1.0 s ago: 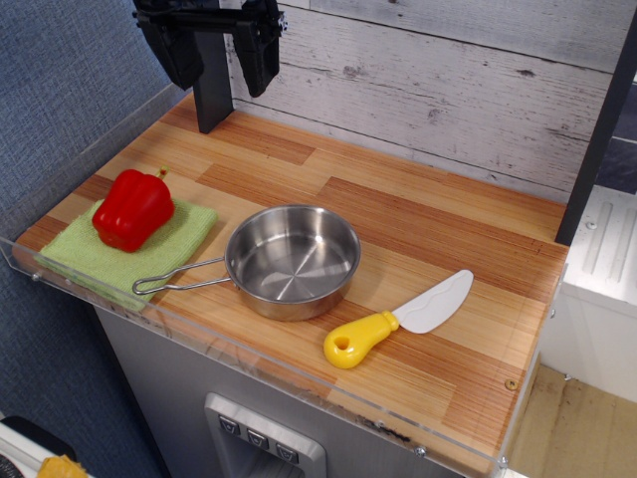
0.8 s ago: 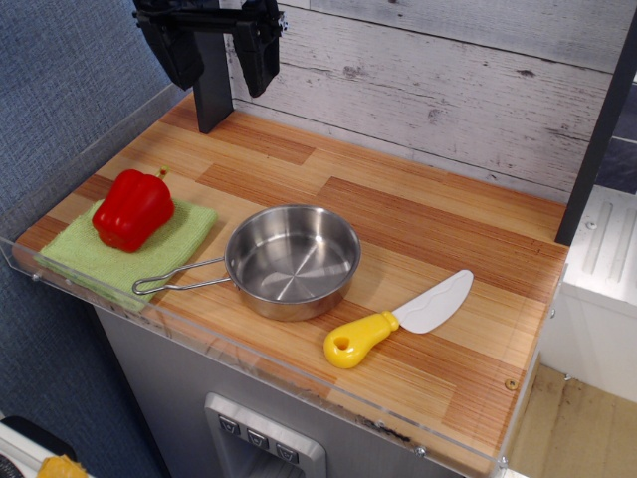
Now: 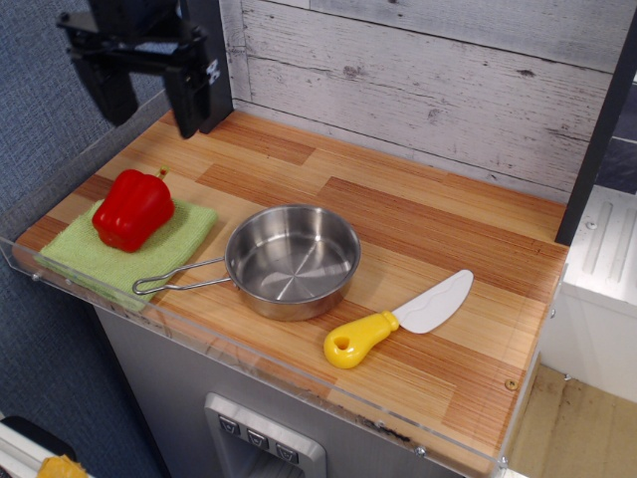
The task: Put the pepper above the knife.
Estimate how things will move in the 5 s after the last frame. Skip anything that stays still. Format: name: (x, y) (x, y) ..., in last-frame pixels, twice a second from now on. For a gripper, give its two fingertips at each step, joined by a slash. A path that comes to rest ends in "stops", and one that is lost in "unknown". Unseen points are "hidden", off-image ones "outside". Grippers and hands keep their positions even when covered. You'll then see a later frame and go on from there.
red bell pepper: (133, 209) (133, 209) (133, 209) (144, 212) (155, 215) (161, 219) (161, 217) (155, 206) (145, 181) (233, 118) (410, 187)
black robot gripper: (118, 123)/(188, 137) (95, 155)/(157, 174) (60, 187)/(113, 205) (76, 189)/(130, 206) (93, 190)/(147, 207) (103, 200)/(157, 215) (118, 220)/(178, 234) (119, 212)/(181, 228) (110, 194)/(173, 207) (195, 135)/(268, 149) (371, 202)/(441, 222)

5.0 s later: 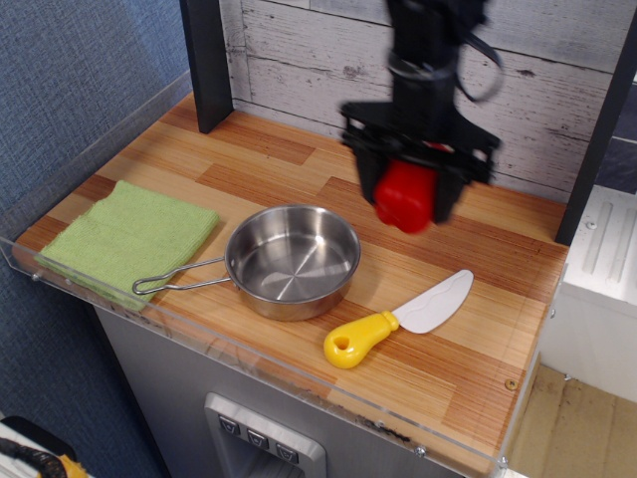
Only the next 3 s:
red bell pepper: (410, 187) (466, 200) (475, 196) (473, 207) (469, 215) stops
black robot gripper: (371, 202)/(441, 222) (426, 214)/(495, 237) (439, 210)/(503, 229) (433, 227)/(499, 244) (412, 256)/(487, 277) (420, 186)/(504, 205) (406, 110)/(496, 128)

